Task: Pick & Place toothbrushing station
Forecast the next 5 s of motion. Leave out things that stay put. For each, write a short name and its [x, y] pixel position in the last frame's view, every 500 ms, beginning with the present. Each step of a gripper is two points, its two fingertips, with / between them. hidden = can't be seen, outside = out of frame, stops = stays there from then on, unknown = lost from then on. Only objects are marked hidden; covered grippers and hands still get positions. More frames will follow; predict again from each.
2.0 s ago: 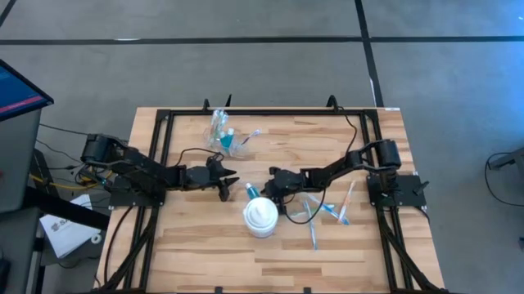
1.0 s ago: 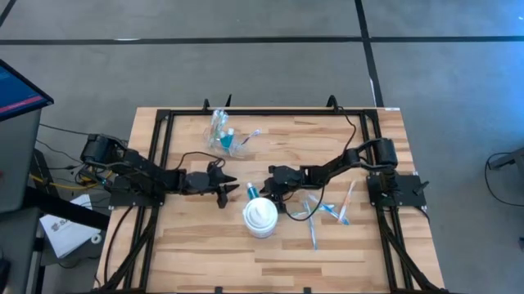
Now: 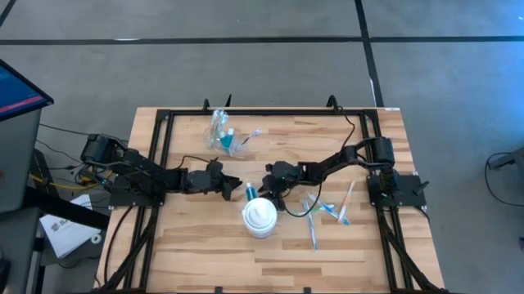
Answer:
robot's left gripper: [239, 179]/[242, 182] [240, 181]/[242, 183] [238, 171]/[241, 172] [249, 180]/[252, 178] [248, 175]/[253, 174] [251, 177]/[254, 177] [245, 181]/[251, 179] [244, 185]/[253, 182] stops
robot's right gripper: [259, 196]/[258, 192] [266, 189]/[266, 184] [271, 163]/[272, 159] [290, 155]/[293, 152] [305, 154]/[308, 150] [311, 156]/[314, 153] [313, 157]/[315, 154] stops

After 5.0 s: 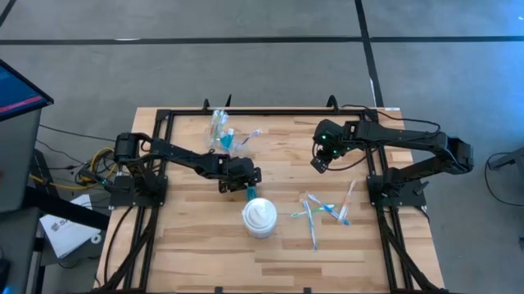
teal toothpaste tube: [251, 194] [250, 191] [246, 183] [230, 165] [226, 153] [223, 144] stops
robot's left gripper: [246, 185]/[254, 183] [248, 183]/[251, 183] [248, 172]/[251, 171] [225, 151]/[229, 151] [217, 137]/[221, 137] [218, 131]/[222, 132] [215, 123]/[219, 124] [218, 125]/[222, 126] [217, 127]/[221, 128] [218, 128]/[222, 129] [221, 131]/[226, 133]
robot's right gripper: [317, 157]/[320, 154] [317, 157]/[320, 154] [312, 155]/[314, 151] [307, 146]/[310, 143] [308, 142]/[311, 139] stops

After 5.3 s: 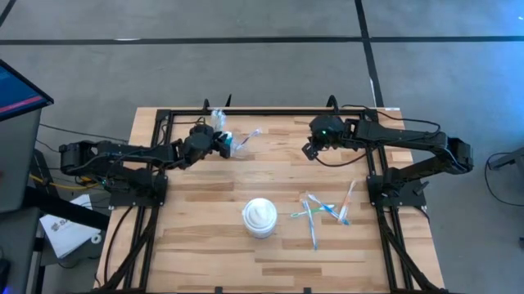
robot's left gripper: [222, 132]/[227, 134] [222, 123]/[226, 125] [229, 126]/[232, 128] [232, 131]/[236, 133] [229, 131]/[232, 133] [230, 138]/[234, 140] [226, 129]/[229, 131] [226, 129]/[229, 130] [229, 132]/[231, 134] [232, 137]/[235, 139] [232, 137]/[235, 139]
robot's right gripper: [308, 138]/[311, 134] [307, 137]/[310, 134] [307, 137]/[310, 134] [307, 137]/[310, 134] [307, 137]/[310, 134] [307, 137]/[310, 134] [304, 143]/[307, 139] [313, 172]/[315, 169] [315, 190]/[317, 187] [315, 201]/[319, 196] [314, 201]/[320, 193]

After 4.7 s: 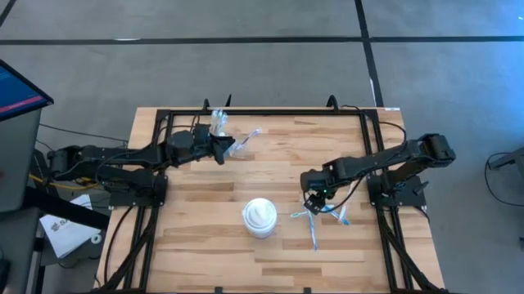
blue toothbrush: [328, 209] [328, 209] [328, 209] [326, 209] [316, 198] [294, 175] [271, 157] [261, 148] stops
orange toothbrush: [346, 202] [346, 202] [346, 202] [346, 201] [345, 194] [342, 187] stops
robot's left gripper: [232, 137]/[235, 139] [232, 137]/[235, 139] [232, 137]/[235, 139] [232, 137]/[235, 139] [232, 137]/[235, 139] [232, 137]/[235, 139] [236, 140]/[237, 142] [238, 139]/[239, 143] [241, 136]/[242, 142] [254, 136]/[254, 143] [257, 135]/[257, 141]
robot's right gripper: [314, 203]/[321, 196] [314, 204]/[320, 196] [314, 204]/[318, 199] [316, 202]/[316, 202] [305, 189]/[305, 189] [285, 166]/[285, 166] [266, 145]/[266, 145] [260, 132]/[260, 132] stops

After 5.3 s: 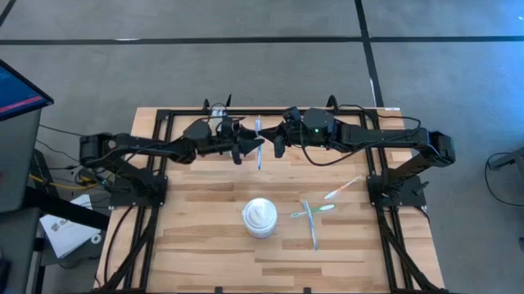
blue toothbrush: [260, 145] [260, 145] [259, 144] [246, 134] [239, 130] [238, 130] [238, 131] [239, 134] [242, 138] stops
robot's left gripper: [263, 134]/[264, 140] [263, 134]/[264, 139] [263, 136]/[263, 137] [249, 128]/[249, 128] [241, 123]/[241, 123] [240, 122]/[241, 123] [241, 122]/[242, 124] [241, 122]/[243, 124] [241, 123]/[245, 127] [240, 122]/[244, 126] [233, 115]/[238, 120]
robot's right gripper: [260, 132]/[260, 132] [260, 132]/[260, 132] [259, 133]/[260, 131] [259, 132]/[261, 129] [259, 132]/[261, 129] [259, 132]/[261, 129] [259, 133]/[261, 129] [259, 133]/[261, 129] [259, 133]/[261, 129] [260, 134]/[262, 131] [281, 149]/[283, 145]

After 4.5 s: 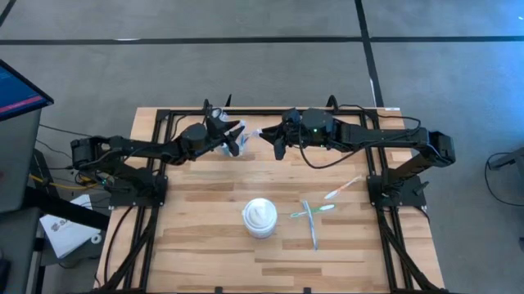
robot's right gripper: [260, 134]/[262, 131] [281, 149]/[283, 145] [319, 169]/[322, 165] [338, 173]/[339, 168] [346, 177]/[347, 172] [348, 182]/[349, 178] [345, 185]/[346, 180] [344, 188]/[345, 183] [349, 190]/[349, 186] [339, 187]/[339, 187] [330, 173]/[330, 173]

